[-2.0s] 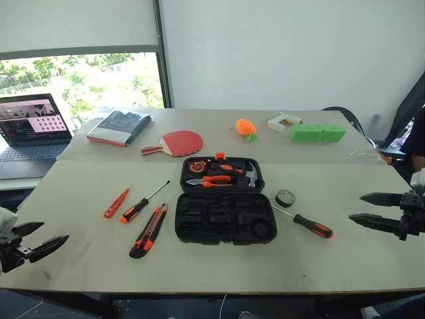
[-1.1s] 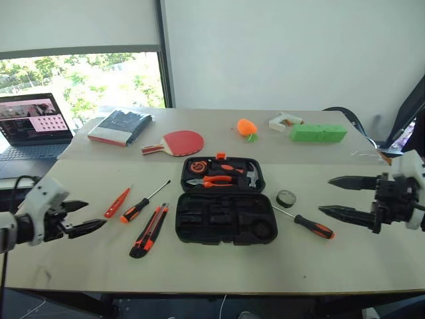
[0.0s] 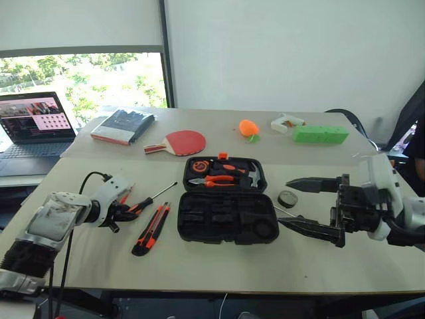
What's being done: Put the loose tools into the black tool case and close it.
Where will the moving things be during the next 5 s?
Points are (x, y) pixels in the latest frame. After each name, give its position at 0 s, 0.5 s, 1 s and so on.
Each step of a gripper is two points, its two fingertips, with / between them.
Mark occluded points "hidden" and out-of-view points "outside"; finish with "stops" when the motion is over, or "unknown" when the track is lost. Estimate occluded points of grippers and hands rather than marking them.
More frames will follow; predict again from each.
small black and orange screwdriver: (147, 201) (167, 194) (216, 193) (222, 198) stops
red voltage tester pen: (120, 201) (124, 199) hidden hidden hidden hidden (129, 195) (129, 195) (129, 195) hidden hidden
black and orange utility knife: (151, 229) (156, 226) (157, 226) stops
roll of black tape: (288, 199) (291, 200) (293, 200) stops
left gripper: (131, 208)/(138, 215) (151, 199)/(157, 206) (198, 189)/(198, 198) (206, 193)/(205, 201) (208, 187)/(205, 203) (214, 188)/(212, 201) (219, 192)/(217, 197) (229, 190)/(226, 194) (228, 194)/(226, 198) (227, 188)/(227, 197) (220, 169)/(217, 183)
right gripper: (286, 184)/(276, 219) (289, 185)/(280, 219) (293, 191)/(281, 223) (300, 191)/(285, 221) (301, 190)/(285, 219) (302, 191)/(285, 220) (303, 194)/(286, 221) (303, 195)/(286, 223) (303, 195)/(286, 222) (321, 207)/(299, 228) (353, 225)/(329, 242)

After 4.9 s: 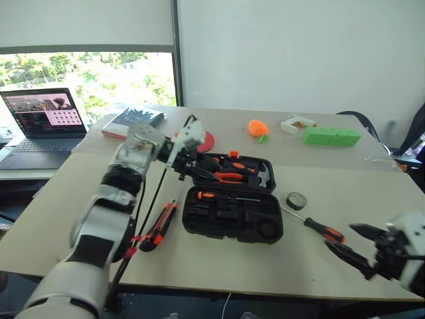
large black and orange screwdriver: (317, 227) (311, 224) (316, 226) (320, 231) (311, 233) (276, 217) (249, 205) (247, 206) (245, 207) stops
left gripper: (222, 168)/(220, 181) (206, 172)/(197, 197) (198, 177)/(189, 207) (198, 175)/(191, 207) (193, 175)/(187, 207) (185, 178)/(178, 209) (179, 180)/(173, 211) (180, 178)/(173, 209) stops
right gripper: (349, 225)/(324, 241) (380, 226)/(358, 246) (343, 221)/(329, 240) (332, 230)/(322, 242) (324, 233)/(316, 242) (289, 214)/(285, 224) (261, 199)/(259, 211) (254, 194)/(252, 212) (246, 192)/(243, 208) (241, 197)/(239, 207) (235, 202)/(234, 207)

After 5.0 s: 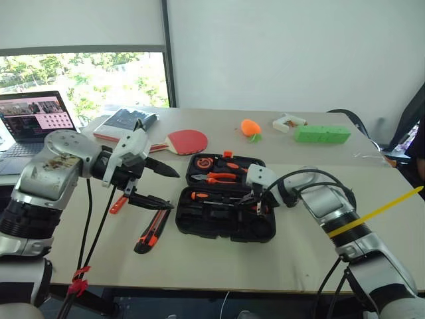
red voltage tester pen: (122, 199) (123, 199) (128, 197) (130, 196) (128, 196) (129, 197) (147, 193) (201, 182) (210, 197) (210, 205) (210, 206)
left gripper: (180, 177)/(175, 207) (159, 187)/(161, 214) (99, 207)/(115, 225) (93, 196)/(110, 208) (129, 191)/(128, 197) (130, 193)/(130, 199) (146, 190)/(147, 196) (195, 178)/(193, 186) (204, 193)/(202, 199) (205, 200)/(203, 208) (205, 201)/(203, 209)
right gripper: (235, 202)/(234, 207) (246, 189)/(242, 205) (251, 176)/(248, 203) (247, 179)/(243, 210) (244, 188)/(234, 222) (245, 184)/(233, 216) (249, 187)/(237, 217) (261, 201)/(248, 229) (265, 203)/(249, 230) (264, 202)/(247, 226) (264, 200)/(247, 222)

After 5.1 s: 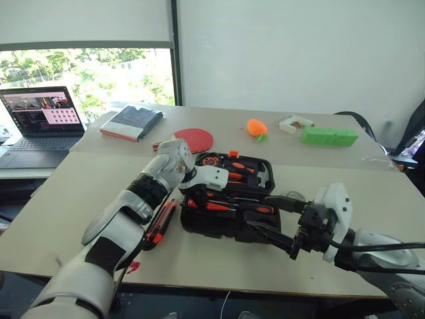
left gripper: (205, 201)/(203, 209) (209, 198)/(197, 208) (201, 198)/(199, 205) (212, 198)/(210, 203) (213, 200)/(211, 204) (213, 201)/(211, 205) (210, 201)/(208, 205) stops

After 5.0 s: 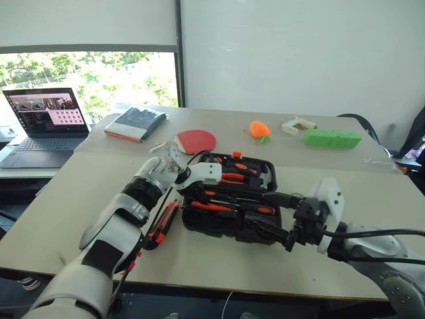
black and orange utility knife: (161, 225) (161, 225) (161, 225) (160, 225) (158, 226) (160, 225) (161, 225) (163, 224) (133, 202) (193, 177) (224, 212)
left gripper: (209, 200)/(206, 205) (209, 197)/(206, 202) (206, 201)/(203, 205) (190, 199)/(190, 205) (129, 194)/(137, 207) (144, 198)/(158, 213) (157, 216)/(166, 229) (160, 222)/(168, 233) (129, 201)/(136, 210) (184, 175)/(183, 188) (207, 207)/(207, 219)
right gripper: (262, 195)/(244, 217) (259, 193)/(243, 214) (258, 194)/(242, 215) (262, 194)/(246, 217) (276, 195)/(265, 223) (268, 206)/(263, 241) (255, 209)/(249, 245) (252, 206)/(242, 240) (254, 206)/(244, 240) (259, 209)/(250, 243) (272, 217)/(261, 248)

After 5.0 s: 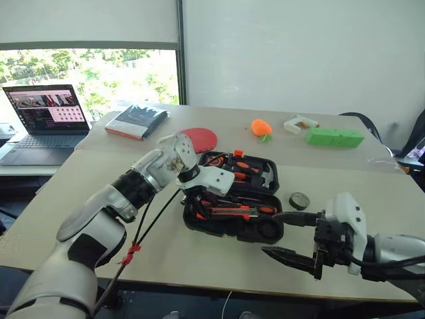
black and orange utility knife: (224, 212) (218, 219) stops
roll of black tape: (299, 201) (301, 201) (300, 201) (300, 201) (301, 202) (302, 203) (300, 202) (298, 201) (292, 203) (280, 210) (268, 221)
left gripper: (207, 207)/(207, 219) (204, 212)/(203, 223) (213, 209)/(206, 222) (218, 210)/(214, 218) (222, 211)/(219, 215) (223, 212)/(221, 216) (224, 178)/(222, 188) (201, 164)/(201, 189) (198, 167)/(198, 197) (201, 174)/(199, 205) (203, 178)/(201, 211)
right gripper: (272, 217)/(261, 248) (273, 215)/(260, 246) (272, 215)/(259, 246) (270, 216)/(258, 247) (269, 216)/(256, 247) (270, 216)/(257, 247) (310, 217)/(290, 238) (347, 204)/(328, 222) (307, 190)/(295, 209) (287, 202)/(278, 221) (269, 215)/(262, 233)

